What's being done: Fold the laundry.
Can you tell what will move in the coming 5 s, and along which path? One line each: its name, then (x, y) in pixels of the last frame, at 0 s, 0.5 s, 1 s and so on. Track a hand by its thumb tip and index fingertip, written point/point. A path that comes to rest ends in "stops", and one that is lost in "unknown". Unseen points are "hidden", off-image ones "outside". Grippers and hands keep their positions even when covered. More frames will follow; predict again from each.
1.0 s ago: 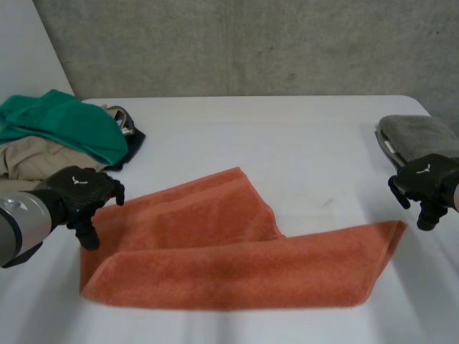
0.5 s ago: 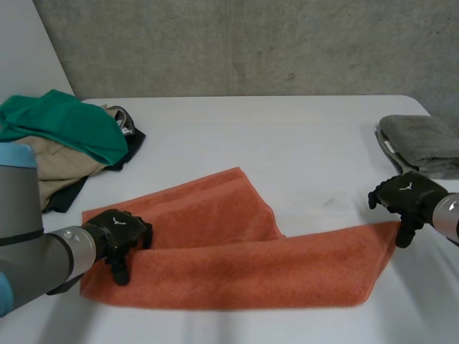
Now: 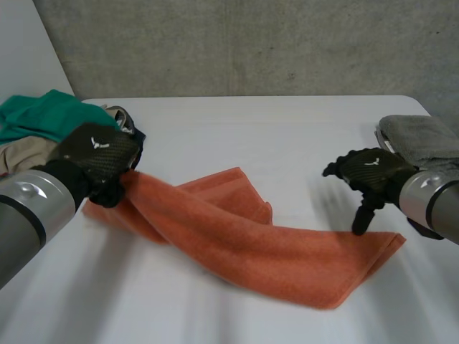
orange towel: (244, 240) (219, 214) (184, 88) (247, 197) (247, 197) (247, 197) (247, 197) (249, 190) (244, 180) (229, 157) (212, 106)
left gloved robot hand: (118, 196)/(131, 174) (106, 140)/(120, 109) outside (193, 245)/(218, 195) (130, 209)/(155, 148) (124, 212)/(150, 152) (121, 216)/(146, 158) (119, 221)/(143, 162) (132, 226)/(149, 184) (133, 175)/(140, 151) (118, 78)/(123, 57)
right gloved robot hand: (357, 231)/(325, 174) (295, 229)/(288, 214) (346, 59)/(336, 43) (353, 223)/(323, 183) (313, 192)/(276, 153) (272, 192)/(243, 171) (258, 209)/(224, 184) (246, 166)/(228, 149) (247, 135)/(236, 117) (261, 111)/(250, 91) (284, 94)/(273, 72)

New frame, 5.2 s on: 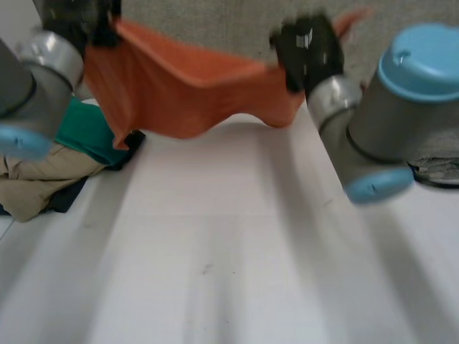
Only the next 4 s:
orange towel: (204, 86) (191, 107) (178, 128) (195, 150) (233, 172) (229, 25) (237, 130) (242, 154) (247, 161)
left gloved robot hand: (112, 39)/(116, 19) (122, 42)/(127, 21) (132, 44)/(138, 22) (122, 80)/(128, 60) (98, 138)/(105, 122) outside (121, 144)/(129, 131) (110, 189)/(118, 173) (95, 197)/(108, 184)
right gloved robot hand: (293, 87)/(282, 64) (287, 133)/(284, 100) (281, 178)/(286, 136) (331, 165)/(333, 131) (418, 113)/(410, 99) outside (383, 143)/(377, 130) (380, 169)/(374, 158) (411, 193)/(400, 181)

